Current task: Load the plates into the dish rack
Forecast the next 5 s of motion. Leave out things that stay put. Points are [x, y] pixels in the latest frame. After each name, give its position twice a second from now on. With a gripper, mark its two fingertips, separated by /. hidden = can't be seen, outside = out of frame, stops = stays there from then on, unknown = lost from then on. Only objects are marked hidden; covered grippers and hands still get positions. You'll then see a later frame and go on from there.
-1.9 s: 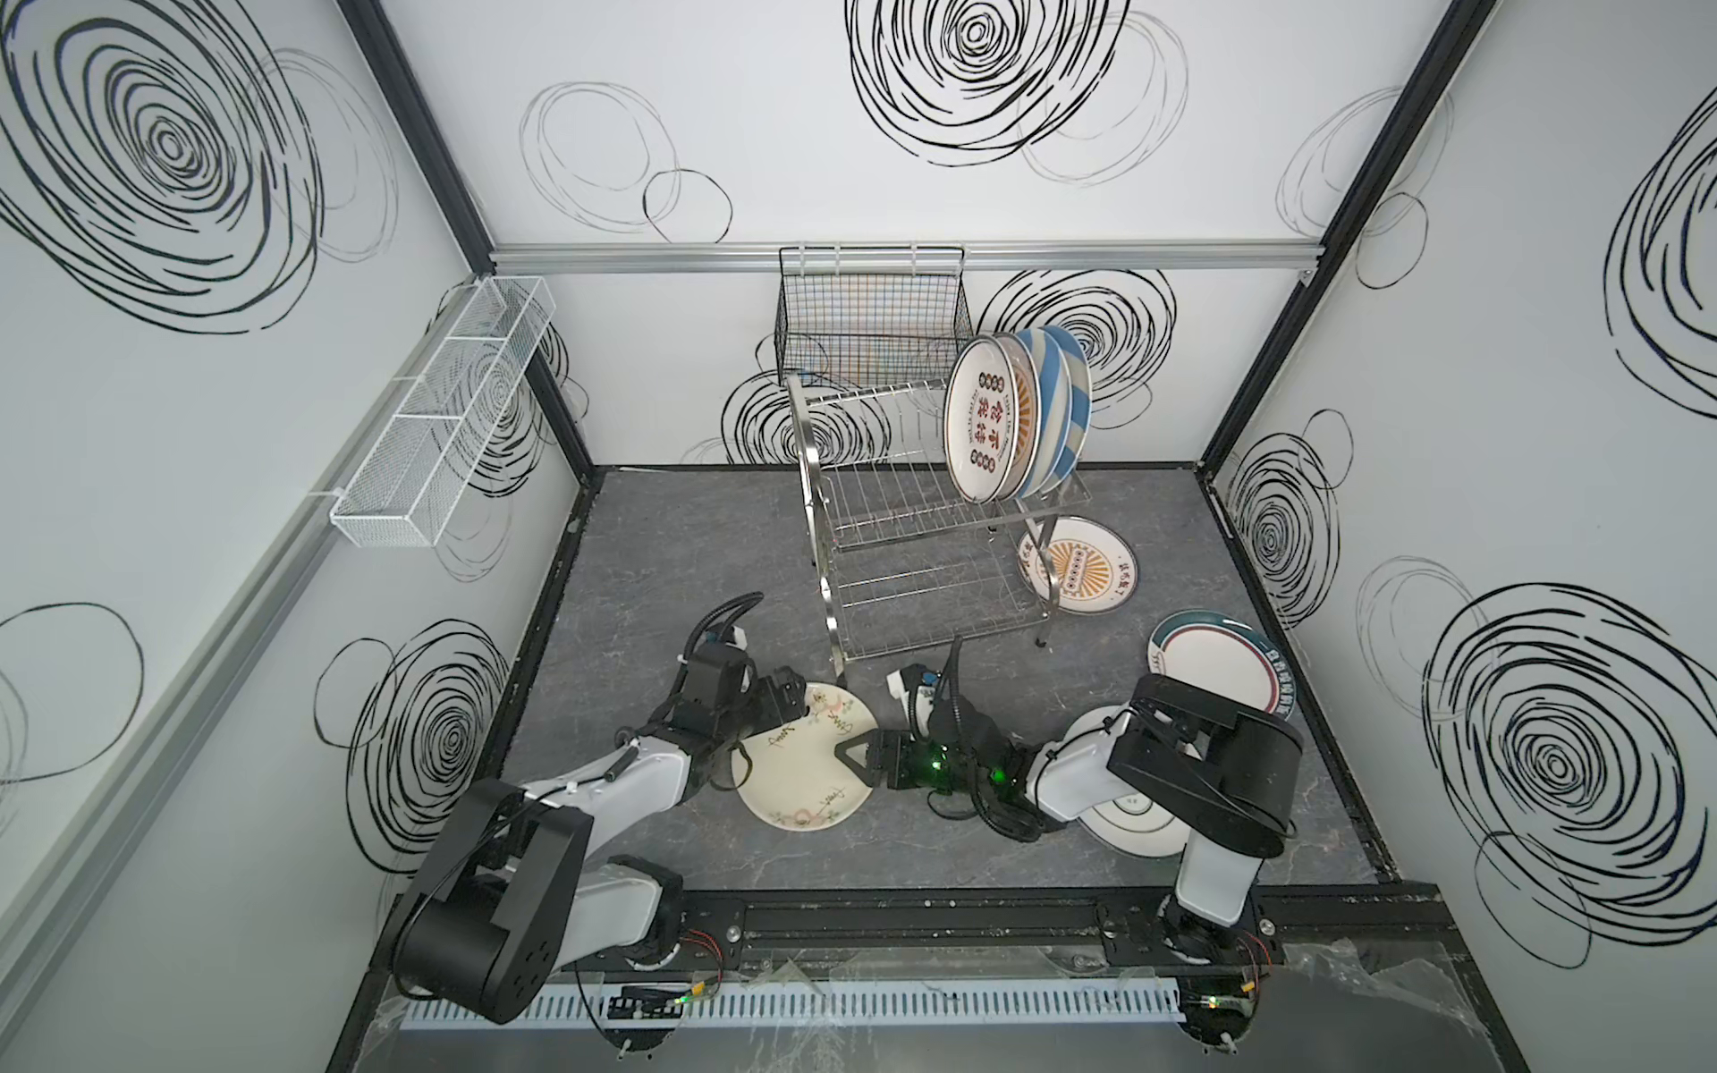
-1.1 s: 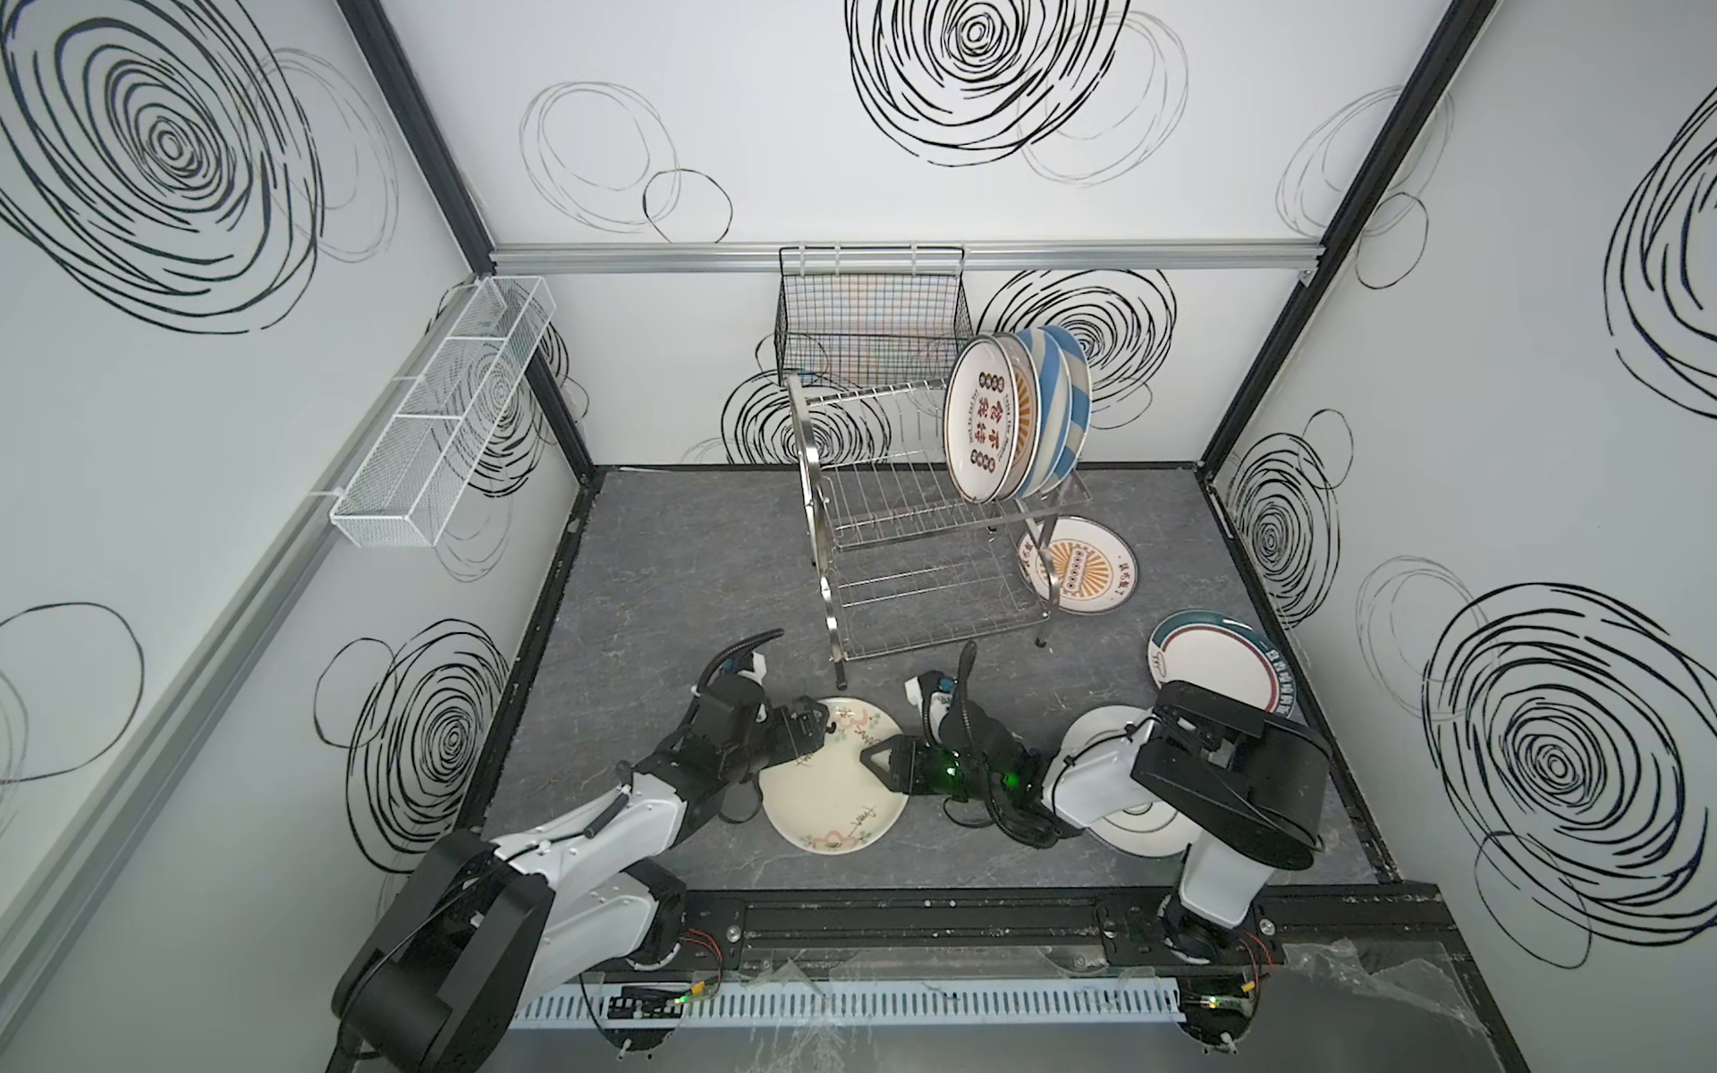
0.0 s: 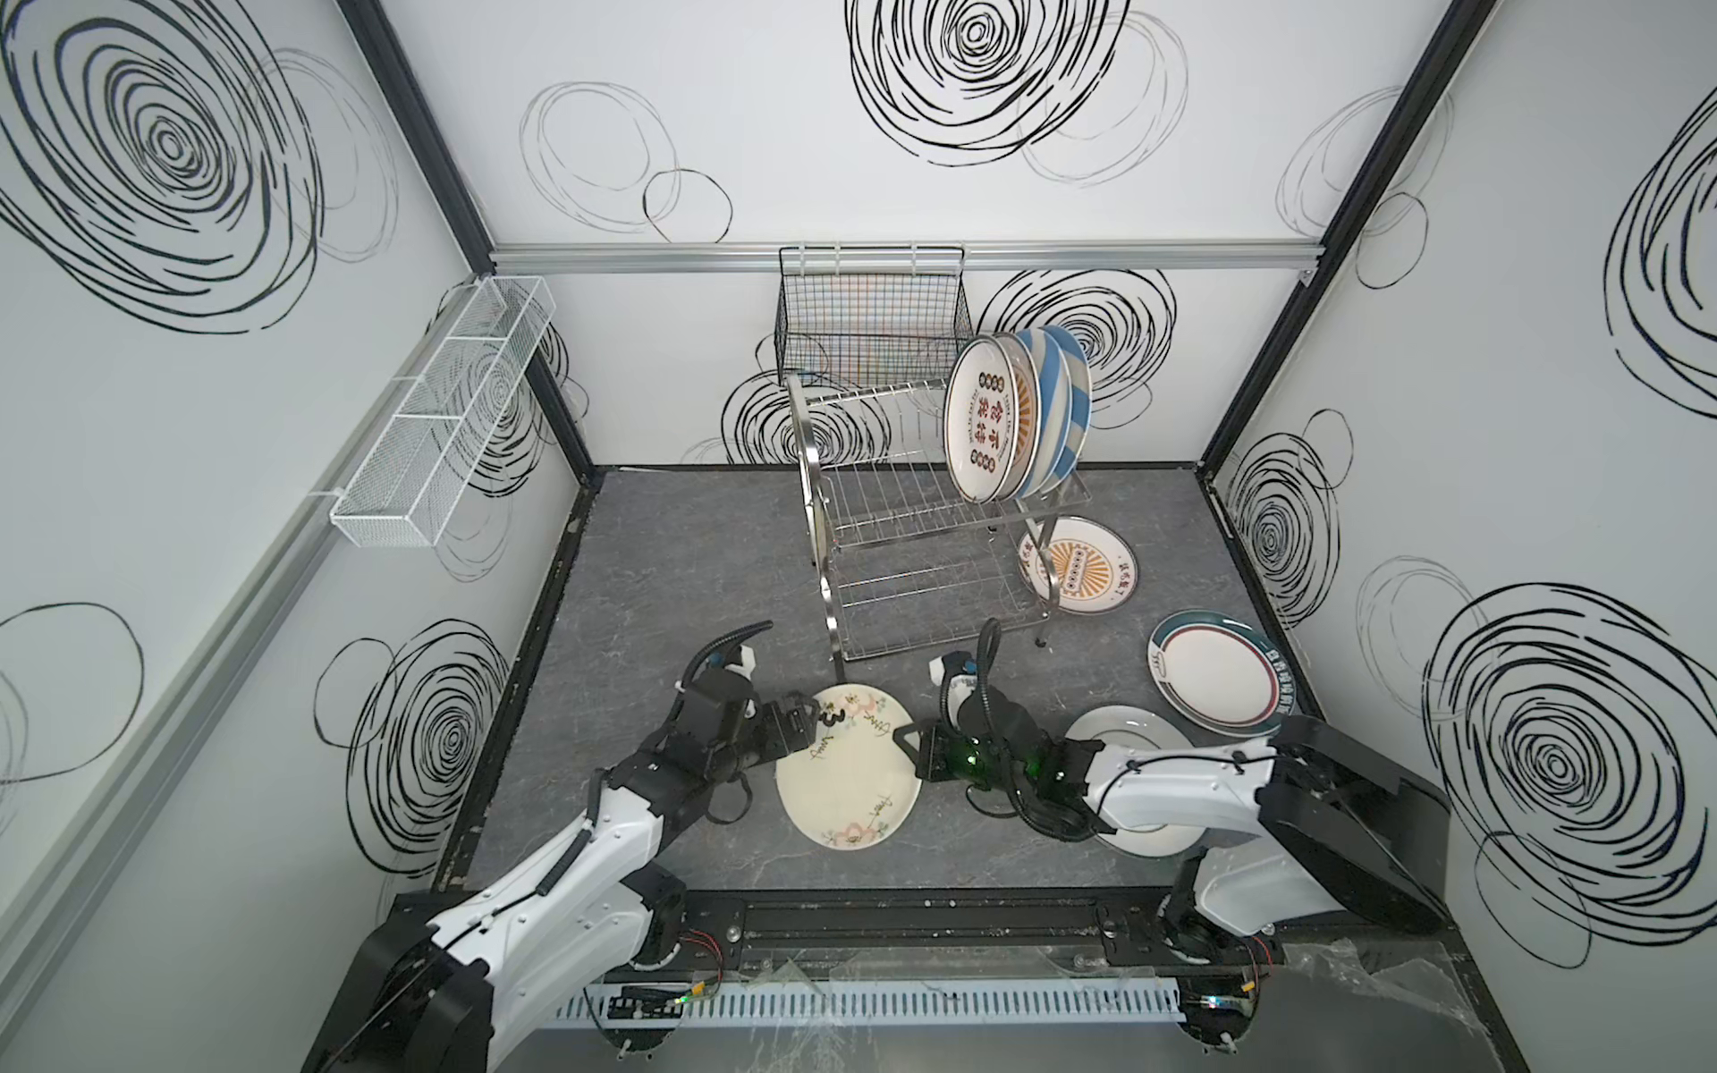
cream floral plate: [848, 767] [928, 746] [947, 641] [948, 505] [956, 433] [962, 400] [959, 405] [952, 412] [951, 418] stops
robot's right gripper: [897, 734]/[901, 734] [968, 710]/[973, 709] [1001, 598]/[1007, 595] [1010, 468]/[1017, 466] [1012, 391]/[1020, 389] [1012, 377]/[1020, 376] [997, 377]/[1004, 376] [988, 386]/[995, 385] [984, 400]/[992, 400] [975, 399]/[999, 398] [957, 384]/[1011, 379]

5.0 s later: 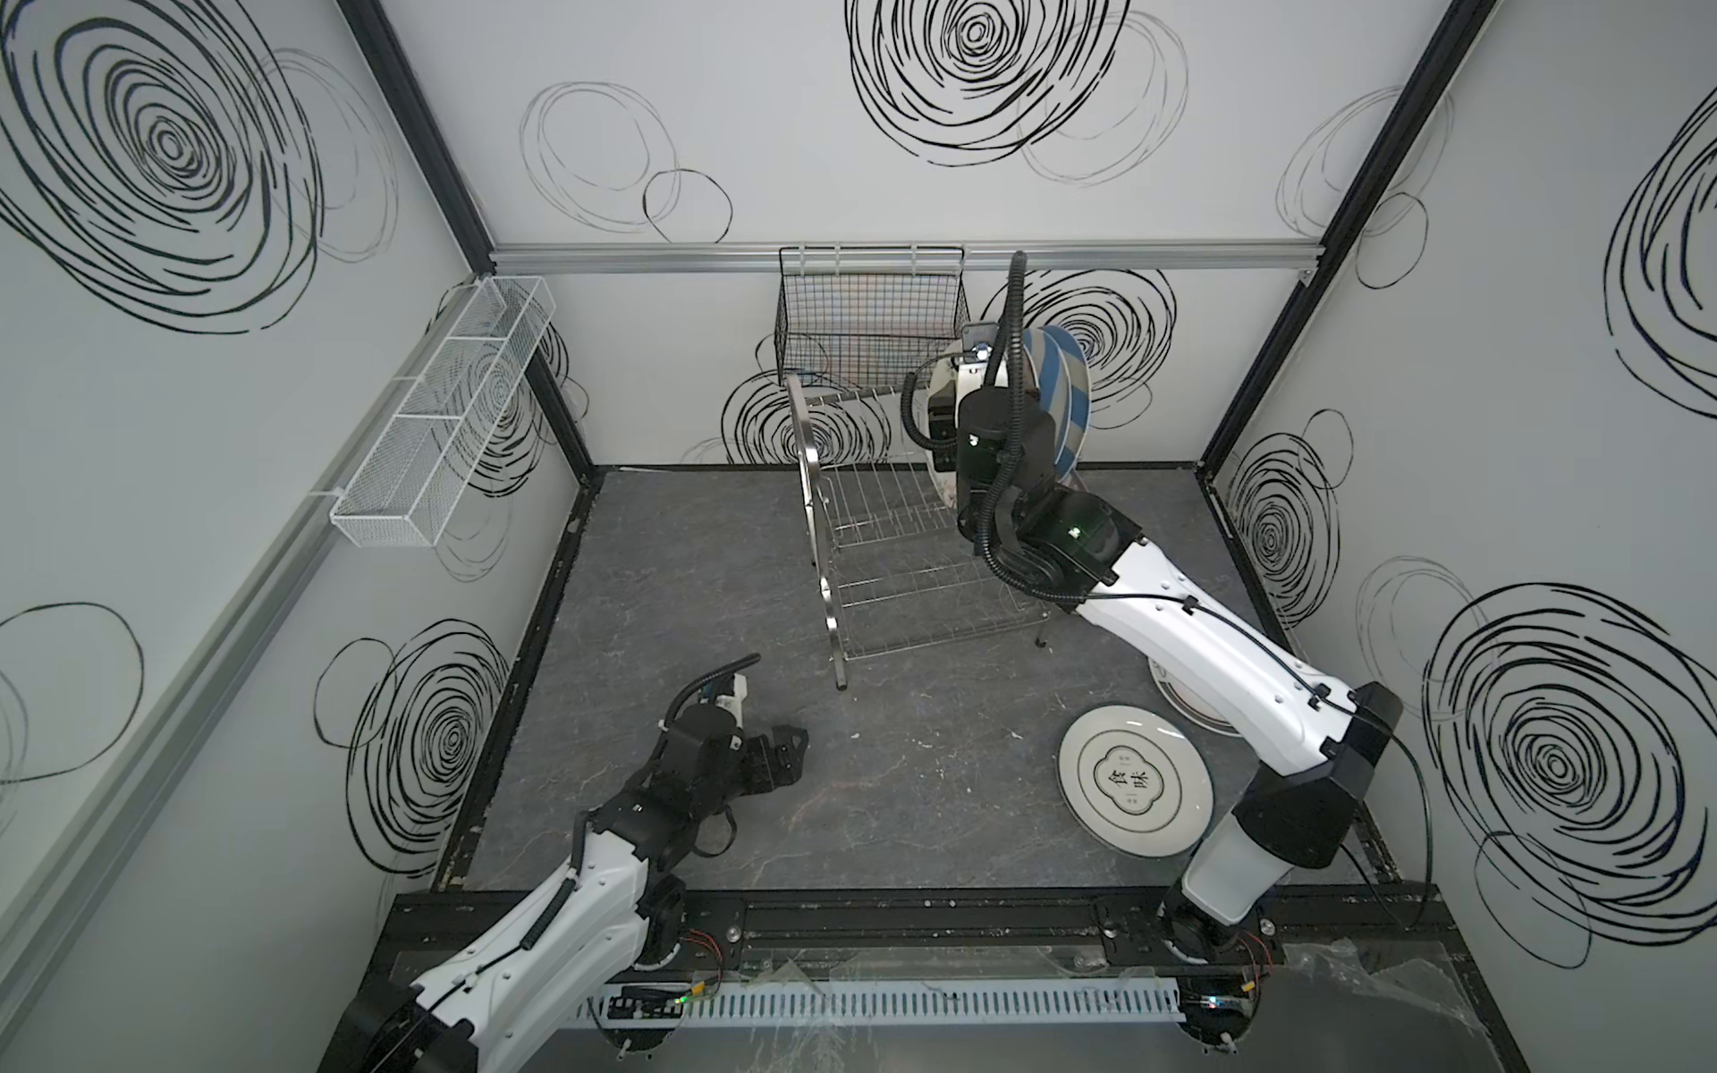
white plate with black characters: [1135, 778] [1135, 778] [1135, 778] [1135, 778] [1135, 778] [1135, 778] [1131, 776] [1122, 770] [1092, 761] [1019, 756] [965, 755]
robot's right gripper: [957, 384]/[1011, 379] [990, 385]/[1069, 375] [1001, 570]/[1062, 551] [1009, 687]/[1064, 683] [1011, 723]/[1068, 726] [1021, 743]/[1079, 748] [1021, 753]/[1079, 760] [1008, 754]/[1064, 760] [968, 757]/[1019, 760] [907, 771]/[952, 767] [854, 779]/[897, 771]

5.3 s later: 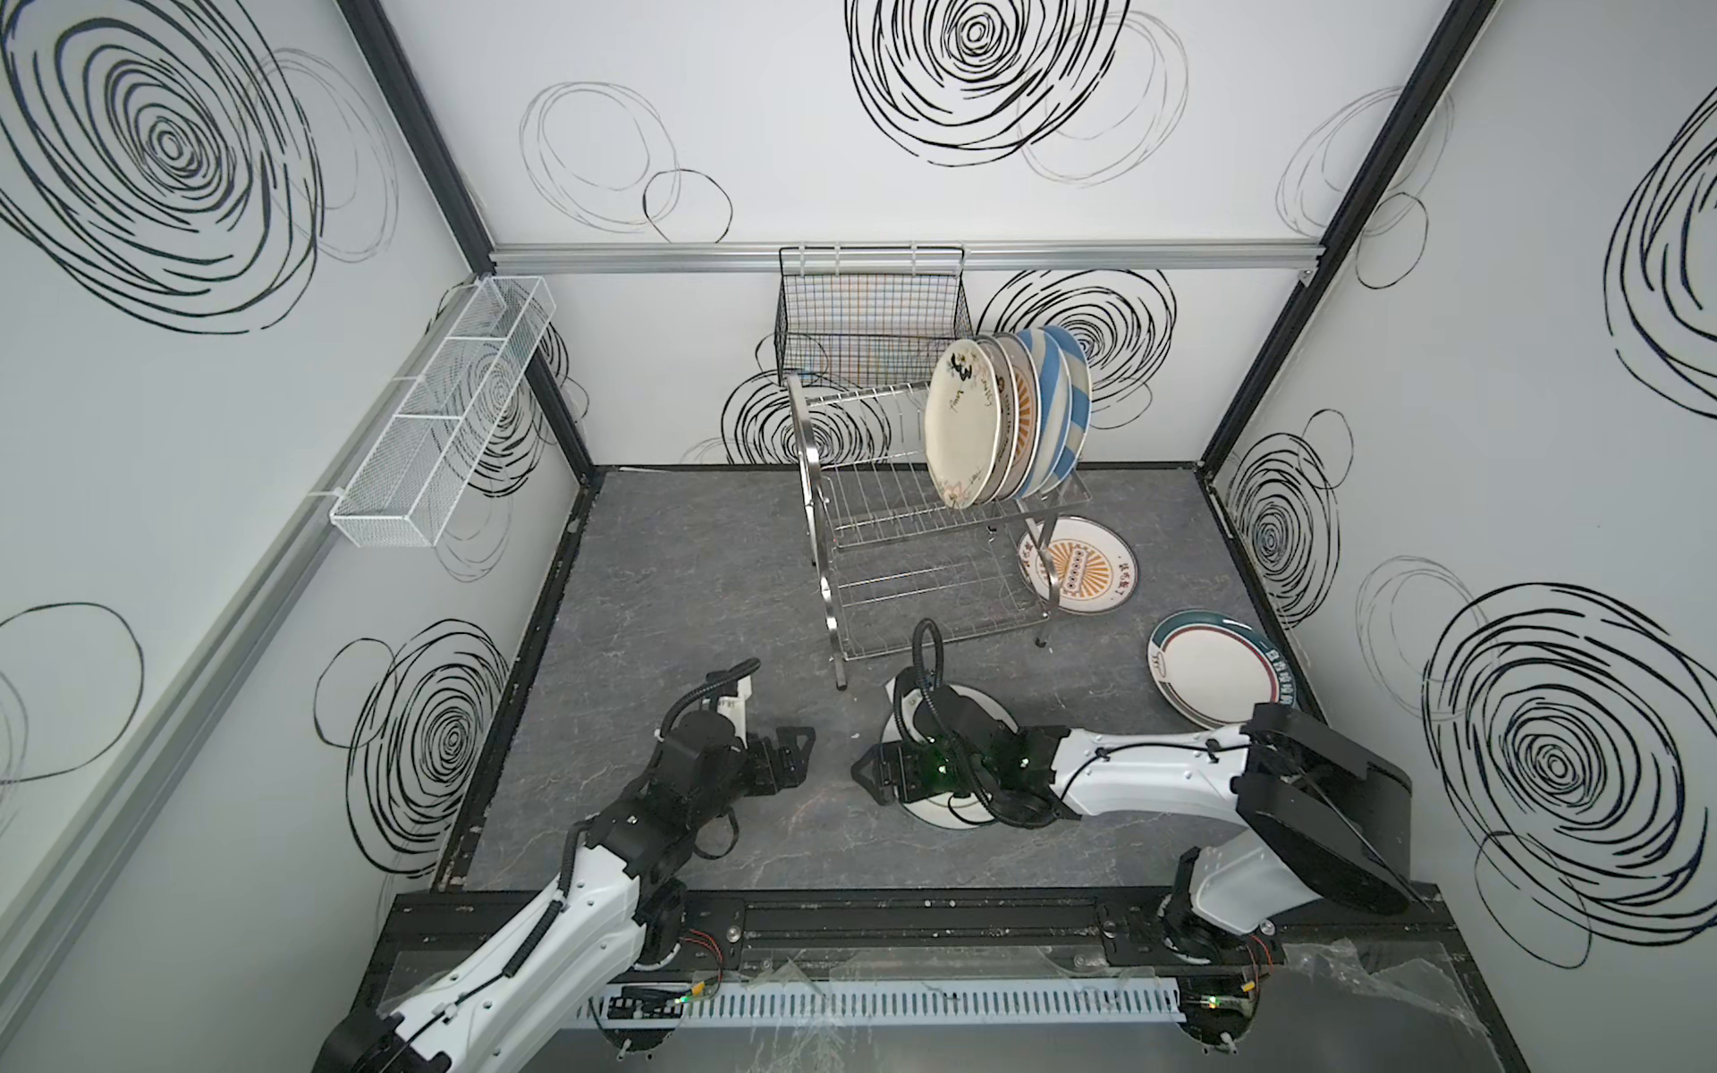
white plate with black characters: [952, 756] [952, 756] [952, 756] [952, 756] [953, 755] [955, 751] [950, 697] [928, 609] [902, 439] [917, 395] [934, 390]
robot's left gripper: [765, 736]/[815, 733] [802, 755]/[853, 759] [836, 749]/[888, 758] [855, 738]/[908, 749] [870, 738]/[922, 752] [868, 735]/[920, 750] [787, 717]/[841, 720] [754, 731]/[808, 729] stops
robot's right gripper: [854, 774]/[897, 764] [986, 732]/[1038, 734] [1015, 761]/[1048, 768] [1003, 755]/[1028, 760] [997, 754]/[1009, 757] [1012, 743]/[1014, 744] [1014, 683]/[1017, 682] [1001, 588]/[1004, 587] [979, 414]/[985, 413] [974, 393]/[980, 392] [986, 392]/[991, 391]

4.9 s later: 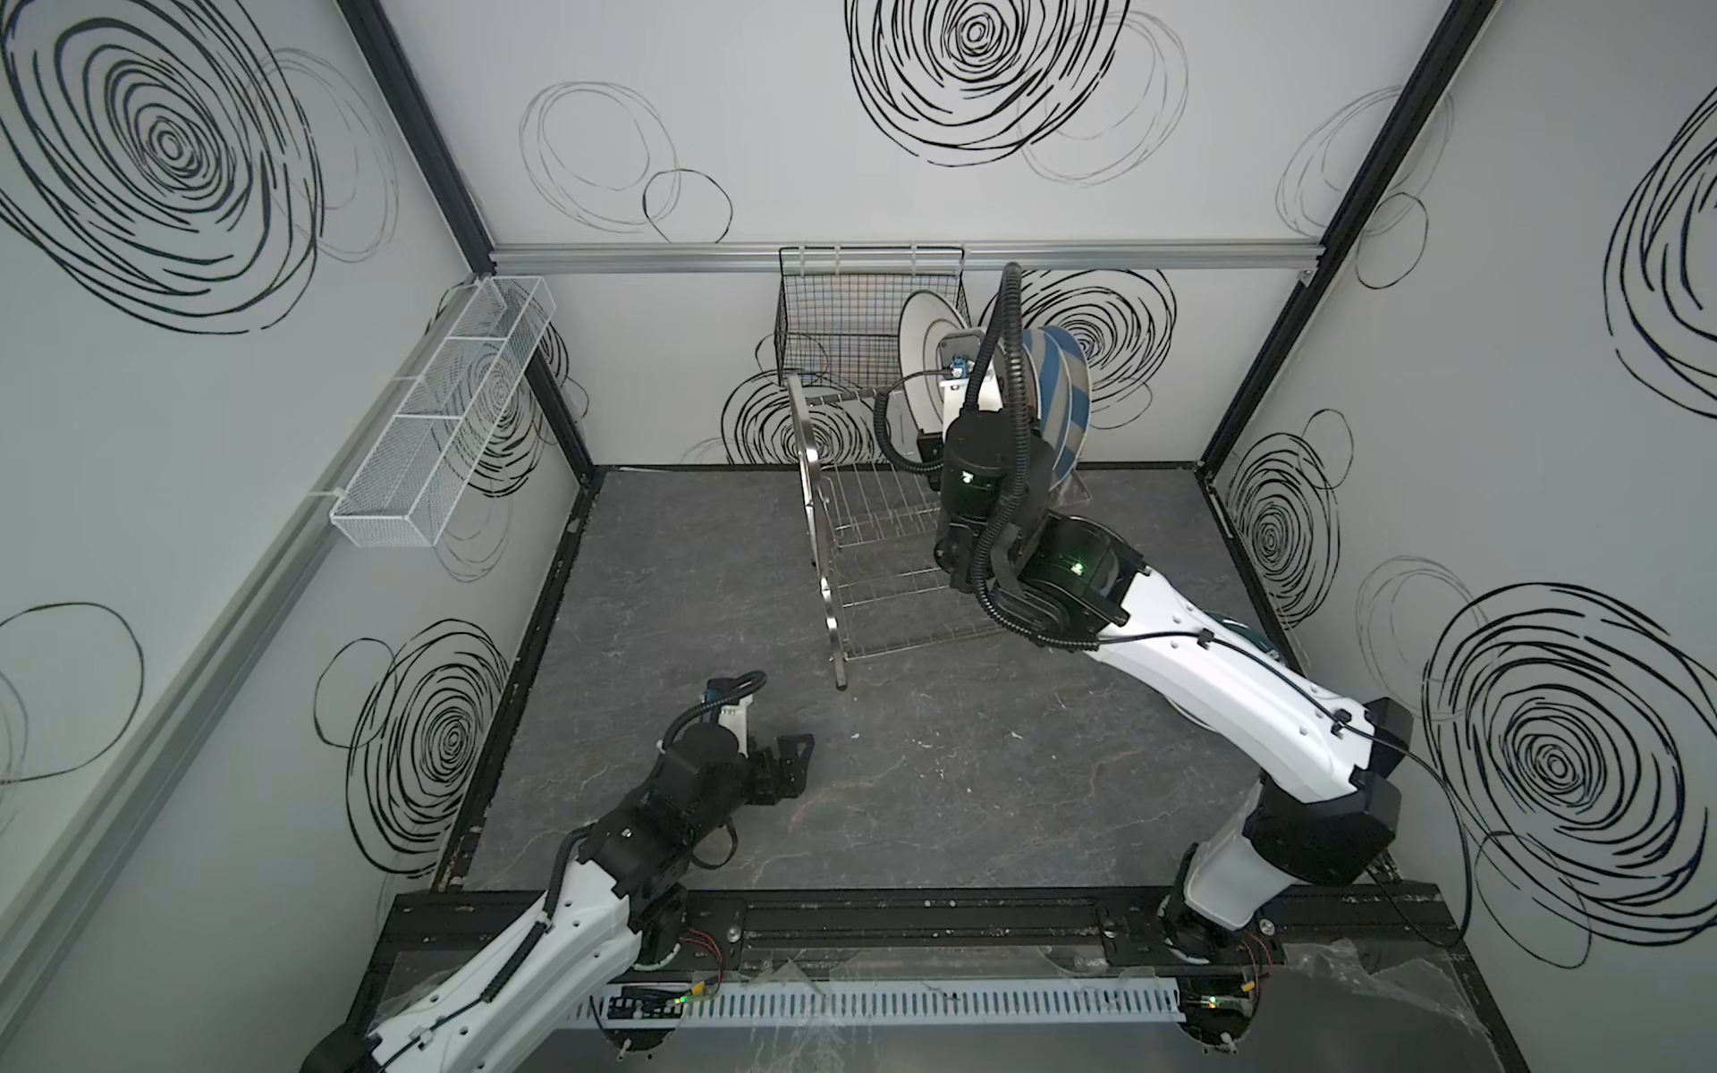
white plate with black characters: [936, 386] [928, 400] [926, 410] stops
robot's right gripper: [986, 390]/[992, 389] [977, 396]/[983, 395] [970, 402]/[975, 402] [972, 406]/[977, 405] [968, 411]/[973, 410] [944, 399]/[953, 398] [939, 405]/[952, 402] [951, 411]/[969, 408] [957, 405]/[969, 403] [971, 403]/[976, 402] [969, 384]/[975, 383]

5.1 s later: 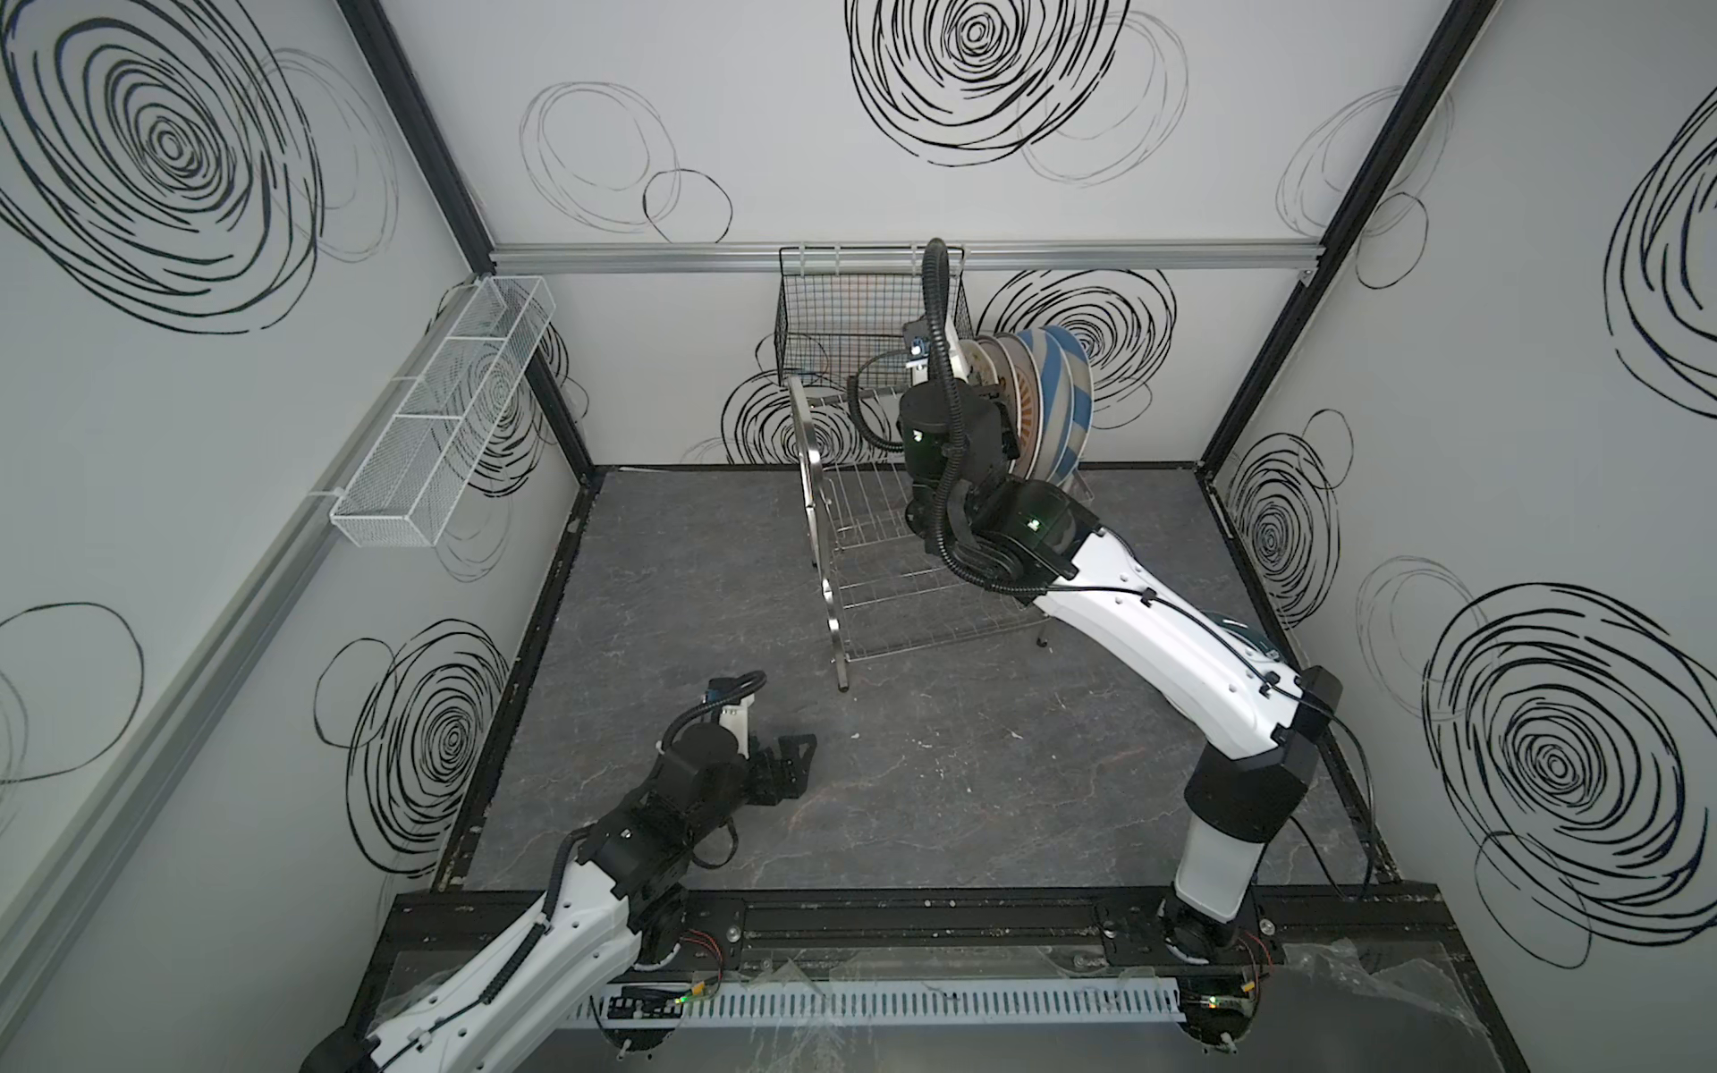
robot's right gripper: [972, 378]/[977, 377] [959, 382]/[964, 381] [960, 383]/[966, 382] [962, 395]/[973, 393] [949, 392]/[991, 383] [971, 376]/[1021, 369] [948, 402]/[990, 394] [946, 405]/[977, 399] [942, 405]/[981, 397] [943, 398]/[1010, 384] [1029, 563]/[1095, 549]

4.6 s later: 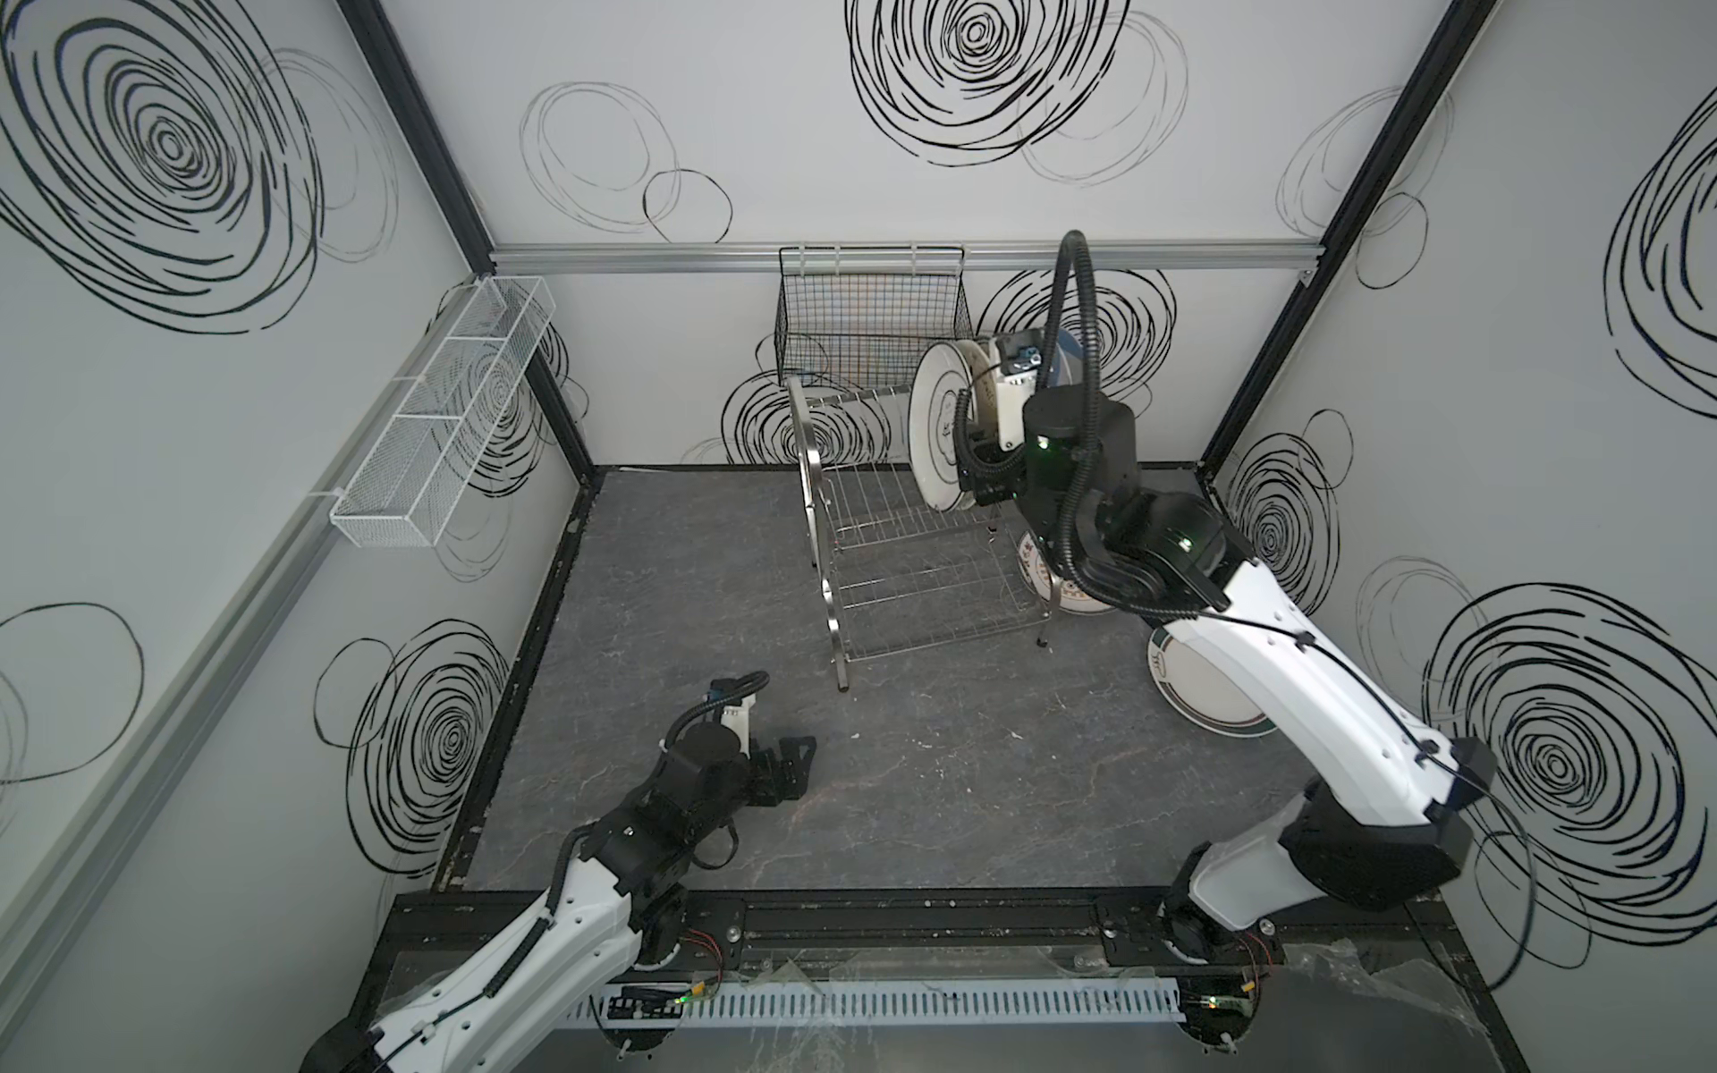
plate with teal and red rim: [1221, 673] [1221, 673] [1221, 673] [1221, 673] [1221, 673] [1220, 673] [1208, 677] [1166, 689] [1093, 718] [1009, 754] [966, 766]
robot's right gripper: [961, 420]/[1029, 404] [1031, 607]/[1094, 594] [1095, 650]/[1155, 661] [1132, 653]/[1186, 676] [1126, 649]/[1176, 673] [1118, 649]/[1166, 674] [1110, 651]/[1156, 676] [1067, 681]/[1112, 703] [1007, 729]/[1049, 743] [927, 754]/[963, 760] [882, 742]/[920, 739]

